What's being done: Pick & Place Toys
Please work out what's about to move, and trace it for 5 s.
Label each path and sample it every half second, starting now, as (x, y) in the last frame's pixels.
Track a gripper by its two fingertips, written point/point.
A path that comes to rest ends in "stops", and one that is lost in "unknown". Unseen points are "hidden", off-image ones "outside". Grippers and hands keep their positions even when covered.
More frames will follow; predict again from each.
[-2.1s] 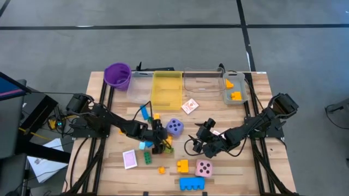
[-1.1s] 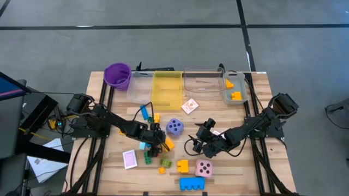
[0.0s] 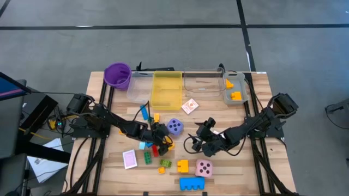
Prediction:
robot's left gripper: (168, 135)/(172, 145) (169, 138)/(173, 148) (170, 140)/(174, 150) (170, 140)/(173, 149) (171, 143)/(172, 146) (172, 144)/(172, 144) (173, 139)/(171, 144) (175, 135)/(167, 142) (172, 125)/(166, 135) (153, 108)/(154, 121) (141, 103)/(143, 116)
robot's right gripper: (188, 133)/(195, 123) (188, 133)/(195, 123) (189, 133)/(195, 123) (189, 133)/(195, 123) (189, 133)/(195, 123) (189, 133)/(195, 123) (189, 133)/(195, 123) (189, 133)/(195, 123) (185, 152)/(183, 139) (178, 149)/(172, 139) (172, 157)/(163, 149)

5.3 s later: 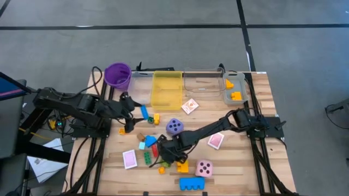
large yellow block: hidden (167, 151) (166, 151) (165, 150) (164, 149) (166, 137) (174, 133) (184, 125) (198, 107) (222, 81) (232, 83)
robot's left gripper: (143, 106)/(145, 118) (148, 111)/(150, 123) (148, 112)/(151, 124) (148, 111)/(151, 123) (145, 108)/(147, 120) (140, 108)/(139, 121) (139, 112)/(137, 126) (139, 112)/(137, 126) (148, 116)/(145, 130) stops
robot's right gripper: (171, 156)/(162, 148) (171, 150)/(163, 142) (173, 152)/(166, 144) (170, 153)/(164, 145) (169, 149)/(164, 140) (171, 139)/(168, 129) (179, 137)/(177, 128) (188, 131)/(187, 122) (196, 111)/(198, 102) (221, 85)/(230, 82) (237, 83)/(246, 82)

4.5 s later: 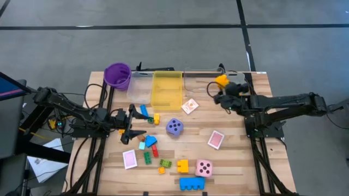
large yellow block: (222, 81) (232, 83) (231, 88) stops
robot's left gripper: (149, 119)/(146, 132) (149, 117)/(147, 129) (138, 146)/(125, 156) (132, 155)/(117, 163) (143, 134)/(134, 147) (144, 109)/(148, 120) (149, 118)/(151, 129) (149, 115)/(152, 126) (150, 114)/(152, 124) (151, 116)/(153, 126) (152, 119)/(153, 124)
robot's right gripper: (221, 85)/(230, 82) (237, 83)/(246, 82) (214, 94)/(221, 89) (202, 111)/(207, 104) (194, 117)/(198, 108) (189, 128)/(192, 118) stops

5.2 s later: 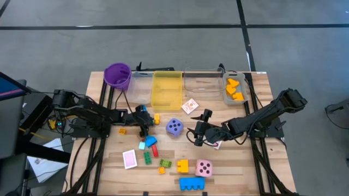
small dark green brick: (152, 120) (154, 120) (150, 104) (151, 99) (153, 95) (158, 83) (165, 77) (143, 75) hidden (140, 89) (140, 89)
robot's left gripper: (153, 119)/(153, 123) (155, 118)/(156, 122) (152, 102)/(153, 107) (152, 98)/(153, 103) (154, 93)/(155, 98) (159, 81)/(161, 85) (168, 72)/(171, 76) (141, 73)/(145, 76) (141, 73)/(149, 80) (150, 107)/(148, 118) (147, 111)/(142, 119)
robot's right gripper: (188, 128)/(191, 118) (187, 128)/(190, 118) (185, 127)/(188, 117) (179, 115)/(184, 106) (187, 103)/(194, 96) (193, 102)/(199, 95) (192, 105)/(198, 99) (193, 106)/(199, 99) (192, 102)/(198, 96) (188, 105)/(194, 98) (187, 104)/(192, 97)

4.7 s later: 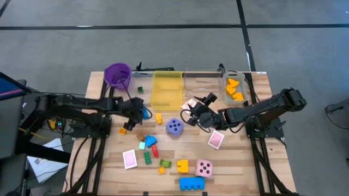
narrow blue brick: (145, 112) (145, 112) hidden hidden (142, 114) (142, 114) (144, 105) (147, 94) (146, 78) (144, 84) (144, 84)
robot's left gripper: (145, 111)/(141, 121) (147, 112)/(141, 120) (148, 110)/(142, 118) (147, 111)/(140, 119) (143, 114)/(138, 120) (142, 115)/(138, 119) (145, 113)/(143, 116) (148, 89)/(148, 93) (145, 76)/(146, 83) (148, 91)/(148, 100) (143, 125)/(140, 134)
robot's right gripper: (188, 103)/(194, 97) (185, 105)/(190, 98) (185, 106)/(190, 99) (184, 107)/(189, 100) (184, 107)/(189, 100) (184, 109)/(188, 101) (184, 109)/(188, 101) (184, 109)/(188, 101) (184, 109)/(188, 102) (184, 111)/(188, 103) (183, 116)/(187, 108)

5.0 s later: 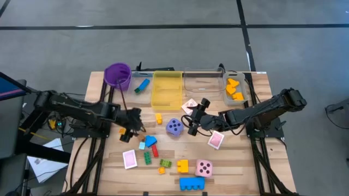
brown wooden cylinder: (141, 137) (141, 137) (141, 137) (142, 136) (143, 134) (144, 127) (142, 98) (136, 87) (144, 97) stops
robot's left gripper: (143, 125)/(140, 134) (142, 131)/(138, 140) (142, 133)/(139, 141) (142, 134)/(139, 141) (143, 136)/(141, 141) (147, 126)/(146, 130) (144, 90)/(146, 94) (137, 80)/(143, 86) (150, 102)/(151, 111) (150, 130)/(147, 139) (145, 140)/(141, 149)

